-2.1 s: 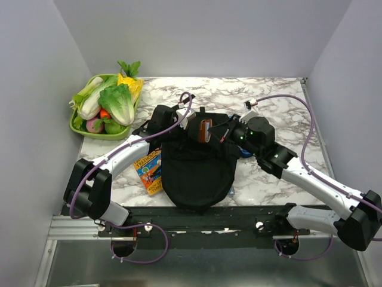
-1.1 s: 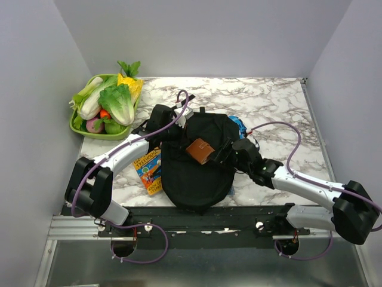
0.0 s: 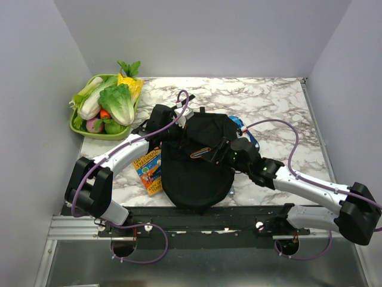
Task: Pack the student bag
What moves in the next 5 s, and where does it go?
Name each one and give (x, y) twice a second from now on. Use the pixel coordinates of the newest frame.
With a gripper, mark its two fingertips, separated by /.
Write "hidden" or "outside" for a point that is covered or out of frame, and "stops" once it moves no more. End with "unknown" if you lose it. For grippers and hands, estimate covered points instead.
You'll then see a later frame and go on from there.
brown leather wallet: (200, 152) (200, 152) (200, 152) (201, 153) (199, 154) (193, 158) (195, 152) (196, 146) (197, 144) (196, 147) hidden
robot's left gripper: (189, 141)/(189, 141) (189, 141)/(189, 141) (189, 141)/(189, 141) (189, 141)/(189, 141) (189, 141)/(189, 141) (188, 142)/(188, 143) (188, 142)/(189, 143) (193, 142)/(193, 142) (193, 143)/(194, 144) (186, 139)/(194, 147) (152, 128)/(163, 132)
robot's right gripper: (203, 156)/(212, 161) (205, 155)/(214, 163) (195, 144)/(207, 155) (201, 148)/(213, 162) (204, 154)/(205, 154) (199, 160)/(199, 160) (201, 148)/(201, 149) (203, 144)/(203, 144) (194, 137)/(203, 142) (204, 144)/(208, 145) (177, 132)/(189, 125)

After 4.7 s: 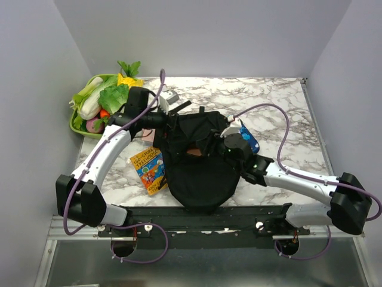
robot's left gripper: (179, 128)/(188, 138) (145, 131)/(156, 135) (146, 133)/(155, 137) (146, 133)/(155, 137) (146, 132)/(155, 135) (160, 141)/(168, 144) (170, 148)/(175, 150) (169, 153)/(176, 156) (174, 150)/(179, 151) (179, 152)/(180, 152) (178, 152)/(179, 153)
robot's right gripper: (197, 141)/(207, 141) (166, 140)/(174, 131) (163, 156)/(169, 146) (167, 153)/(174, 143) (170, 149)/(170, 149) (173, 148)/(173, 148) (183, 145)/(183, 145) (183, 143)/(183, 143) (181, 144)/(181, 144) (182, 144)/(182, 144) (200, 139)/(200, 139)

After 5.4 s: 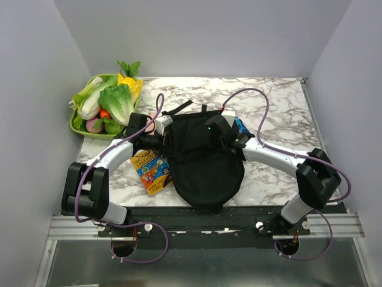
black backpack: (205, 157) (203, 157) (202, 156) (202, 156) (202, 156) (202, 156) (206, 151) (202, 151) (199, 150) (200, 149) (206, 149)
robot's left gripper: (177, 154)/(178, 154) (175, 151)/(176, 151) (171, 144)/(176, 148) (181, 143)/(186, 150) (187, 147)/(191, 153) (189, 151)/(189, 151) (189, 141)/(189, 141) (182, 141)/(189, 148) (170, 135)/(181, 144) (155, 134)/(166, 145) (167, 146)/(173, 158)
robot's right gripper: (214, 138)/(214, 138) (228, 135)/(228, 135) (228, 132)/(240, 135) (226, 159)/(237, 161) (234, 168)/(246, 170) (239, 174)/(239, 174) (244, 144)/(244, 144) (237, 138)/(250, 139) (181, 186)/(193, 182) (183, 194)/(193, 188) (216, 192)/(225, 189)

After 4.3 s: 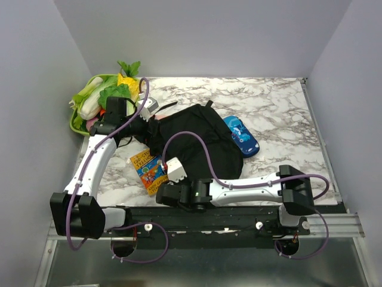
black backpack: (198, 149) (204, 149) (210, 149) (211, 149) stops
robot's left gripper: (154, 131)/(166, 140) (161, 142)/(169, 153) (171, 154)/(177, 165) (170, 153)/(177, 165) (167, 151)/(173, 163) (166, 154)/(172, 166) stops
robot's right gripper: (175, 194)/(186, 187) (214, 192)/(217, 190) (205, 193)/(217, 192) (191, 200)/(200, 201) (198, 195)/(204, 197) (199, 190)/(205, 192) (199, 188)/(204, 191) (195, 186)/(201, 189) (203, 189)/(203, 189) (208, 190)/(209, 190) (204, 189)/(210, 191)

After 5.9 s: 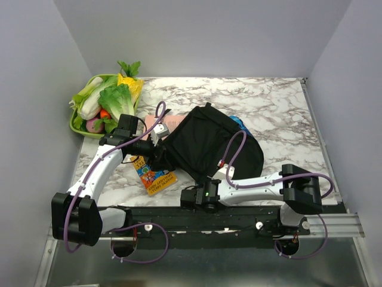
robot's left gripper: (166, 155)/(172, 167) (166, 155)/(171, 167) (166, 155)/(171, 167) (166, 156)/(171, 167) (165, 156)/(171, 168) (178, 163)/(181, 177) (189, 163)/(190, 181) (189, 152)/(189, 172) (189, 152)/(184, 171) (188, 158)/(188, 160) (188, 162)/(188, 163)
robot's right gripper: (208, 191)/(212, 193) (210, 193)/(215, 195) (204, 193)/(210, 194) (205, 192)/(211, 194) (208, 192)/(208, 192) (208, 187)/(208, 187) (207, 188)/(209, 188) (218, 191)/(223, 194) (218, 191)/(223, 194) (212, 190)/(217, 193) (207, 191)/(213, 193)

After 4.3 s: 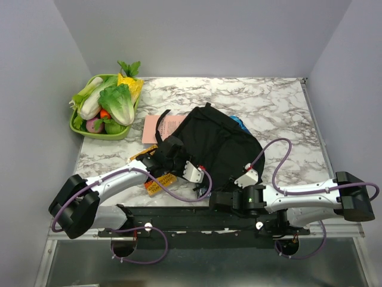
robot's left gripper: (188, 155)/(184, 166) (188, 161)/(188, 162) (188, 162)/(188, 163) stops
robot's right gripper: (217, 191)/(222, 194) (210, 190)/(216, 193) (207, 194)/(213, 197) (220, 193)/(226, 195) (207, 183)/(214, 187) (205, 186)/(211, 190) (209, 187)/(216, 191) (212, 184)/(218, 188) (216, 186)/(222, 190) (212, 187)/(218, 190) (210, 189)/(215, 192)

